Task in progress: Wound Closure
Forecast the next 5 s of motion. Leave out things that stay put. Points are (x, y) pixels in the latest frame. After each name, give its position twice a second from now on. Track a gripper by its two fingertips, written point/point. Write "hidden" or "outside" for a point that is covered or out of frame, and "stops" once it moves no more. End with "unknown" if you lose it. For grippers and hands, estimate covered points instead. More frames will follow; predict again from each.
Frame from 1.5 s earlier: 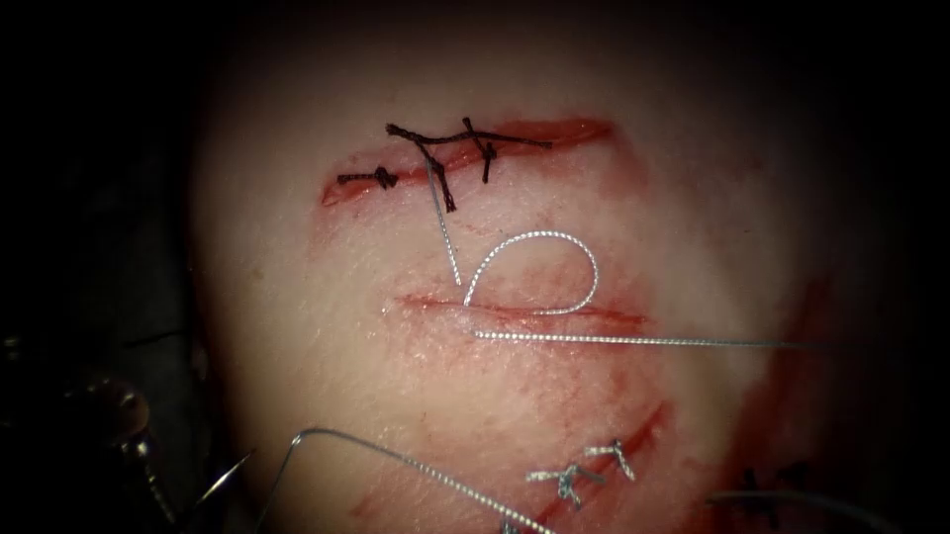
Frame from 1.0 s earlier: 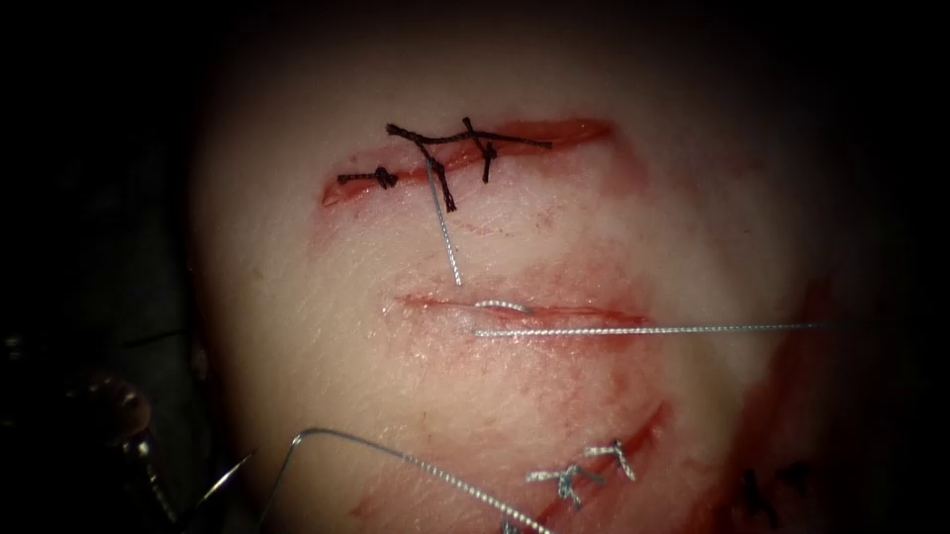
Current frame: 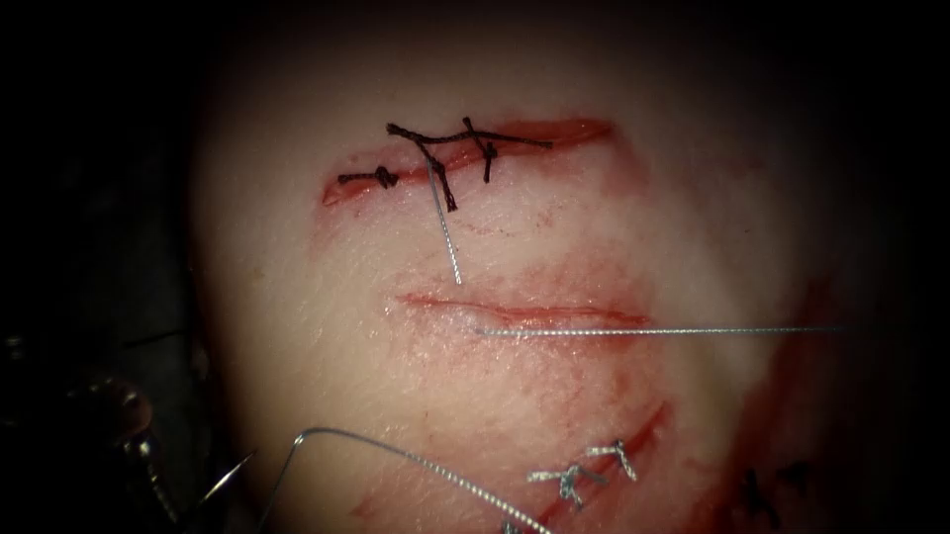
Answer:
pale blue suture thread: (527, 332) (524, 348) (521, 364) (510, 364) (493, 356) (512, 369) stops
curved steel needle: (208, 507) (228, 507) (247, 507) (293, 488) (292, 469) hidden hidden hidden hidden hidden hidden
left gripper: (181, 522)/(171, 528) (206, 527)/(194, 531) (231, 532)/(218, 532) (291, 524)/(276, 527) (301, 498)/(291, 510) (273, 451)/(212, 528) (334, 358)/(289, 506) (703, 403)/(707, 506) (908, 318)/(917, 411) (939, 243)/(936, 294) (918, 271)/(908, 298)

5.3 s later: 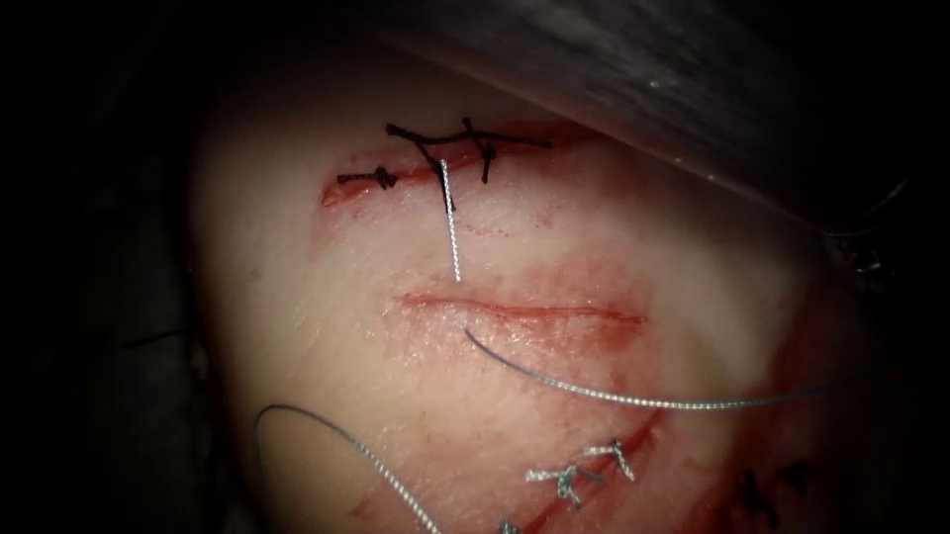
pale blue suture thread: (512, 368) (512, 368) (512, 368) (512, 368) (511, 372) (512, 369) (505, 346) (405, 304) (426, 304) (464, 298) (459, 303)
left gripper: (897, 316)/(885, 326) (867, 317)/(852, 323) (888, 334)/(871, 341) (908, 350)/(891, 359) (930, 352)/(920, 359) (882, 283)/(873, 291) (638, 179)/(633, 189) (410, 183)/(408, 195) (458, 144)/(456, 156) (542, 107)/(541, 118) (530, 102)/(530, 112)
right gripper: outside outside outside outside outside outside outside (854, 278)/(854, 287) (589, 294)/(589, 304) (456, 271)/(456, 281) (351, 335)/(349, 350)

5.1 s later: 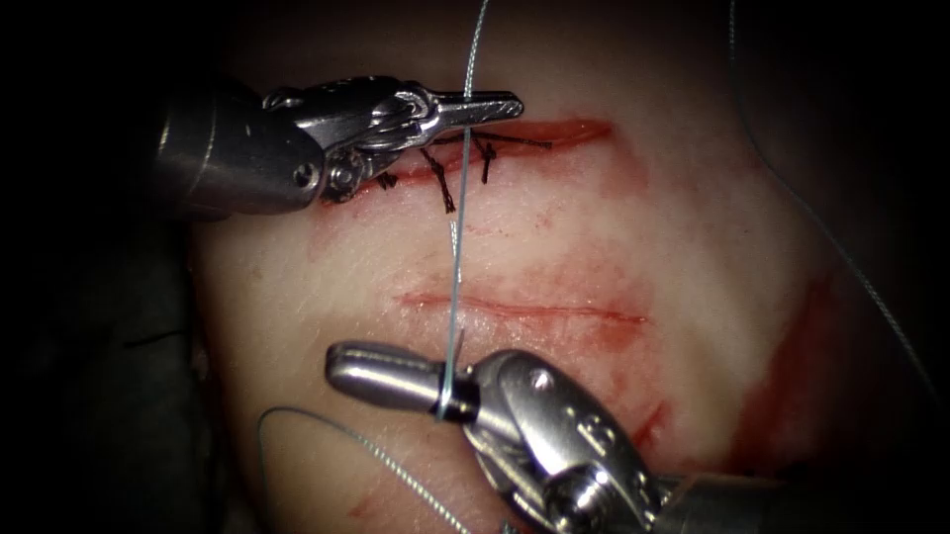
pale blue suture thread: (456, 304) (481, 290) (478, 290) (476, 295) (475, 297) (469, 289) (466, 282) stops
left gripper: (522, 102)/(522, 113) (451, 182)/(451, 193) (443, 225)/(443, 238) (462, 222)/(463, 234) (475, 206)/(473, 217) (430, 261)/(430, 273) (441, 268)/(441, 282) (422, 266)/(426, 278) (431, 266)/(434, 279) (446, 267)/(449, 281) (462, 268)/(463, 283)
right gripper: (330, 353)/(327, 369) (408, 213)/(402, 222) (418, 210)/(413, 222) (401, 263)/(399, 277) (370, 328)/(370, 344) (377, 279)/(373, 294) (419, 236)/(411, 246) (428, 232)/(420, 244) (435, 231)/(426, 242) (441, 230)/(432, 240) (447, 230)/(438, 239)

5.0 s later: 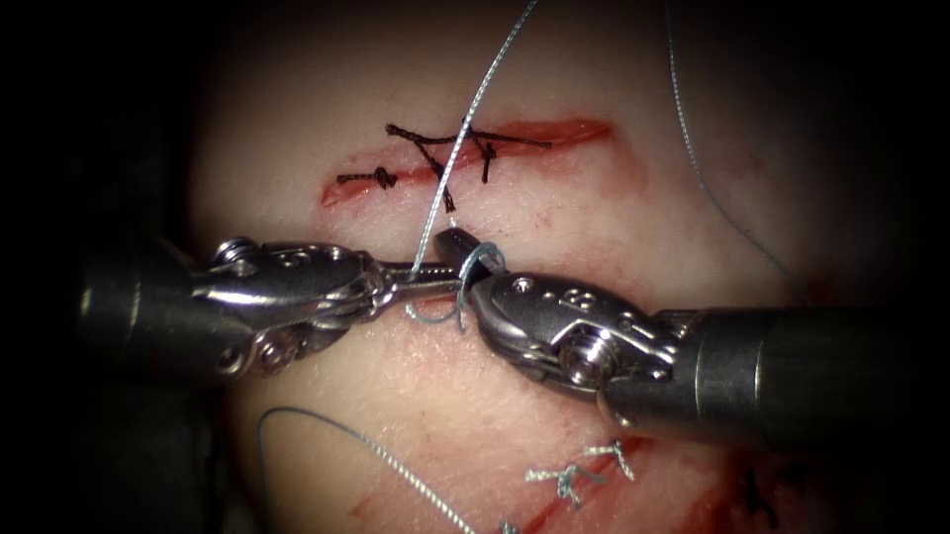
left gripper: (462, 268)/(463, 283) (464, 270)/(466, 285) (469, 268)/(471, 284) (471, 267)/(472, 283) (459, 234)/(460, 251) (415, 161)/(418, 175) (417, 139)/(419, 150) (420, 136)/(422, 147) (435, 77)/(439, 90) (444, 12)/(450, 24) outside
right gripper: (447, 230)/(438, 239) (472, 225)/(423, 249) (488, 217)/(425, 246) (470, 222)/(434, 239) (451, 224)/(442, 231) (453, 235)/(442, 245) (474, 314)/(470, 326) (481, 297)/(478, 313) (496, 271)/(490, 288) (459, 375)/(454, 392) (451, 393)/(448, 411)

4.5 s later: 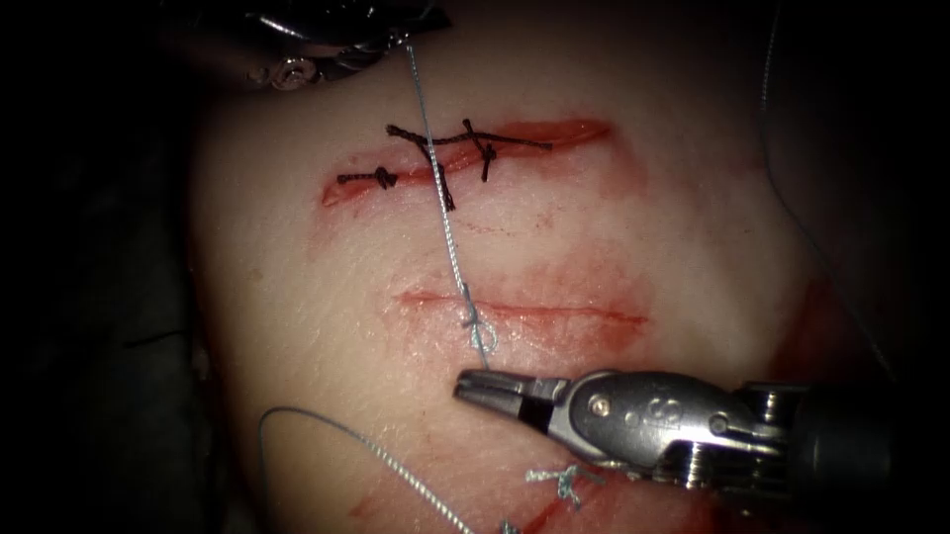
left gripper: (444, 12)/(450, 24) outside outside outside outside outside outside outside outside (478, 0)/(482, 0) (518, 37)/(522, 48)
right gripper: (459, 375)/(454, 392) (451, 393)/(448, 411) (444, 411)/(442, 430) (437, 427)/(436, 446) (435, 435)/(433, 453) (432, 442)/(431, 460) (433, 448)/(432, 466) (433, 454)/(432, 472) (439, 432)/(435, 487) (447, 403)/(438, 504) (395, 273)/(388, 318)

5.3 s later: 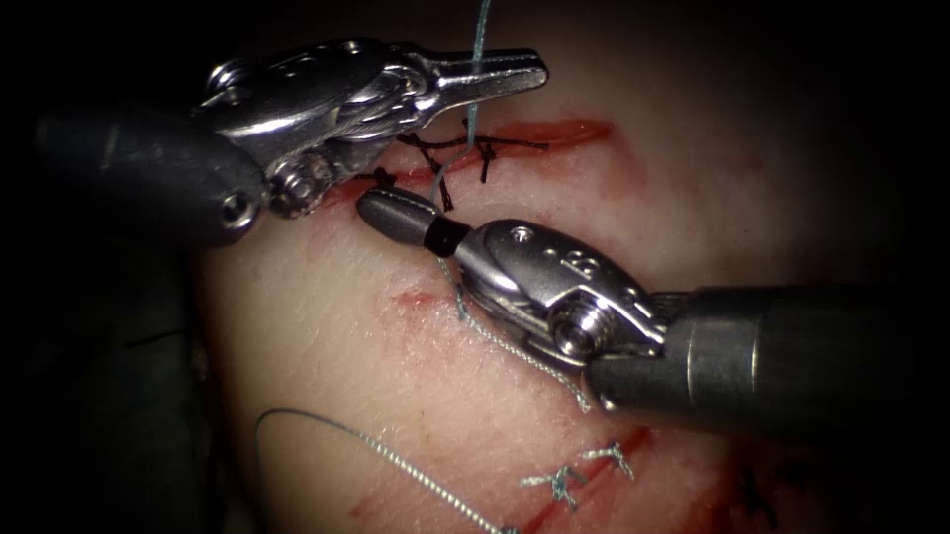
left gripper: (542, 59)/(546, 77) (430, 85)/(434, 100) (367, 126)/(371, 139) (392, 182)/(395, 194) (418, 210)/(419, 222) (420, 212)/(422, 224) (421, 215)/(424, 226) (431, 216)/(433, 228) (445, 218)/(447, 230) (460, 217)/(462, 228) (473, 212)/(476, 224)
right gripper: (364, 194)/(358, 206) (390, 99)/(381, 109) (391, 53)/(381, 62) (376, 120)/(369, 130) (391, 203)/(388, 215) (407, 226)/(405, 238) (423, 249)/(423, 261) (415, 208)/(414, 220) (387, 194)/(385, 205) (361, 236)/(361, 247) (366, 278)/(369, 289)

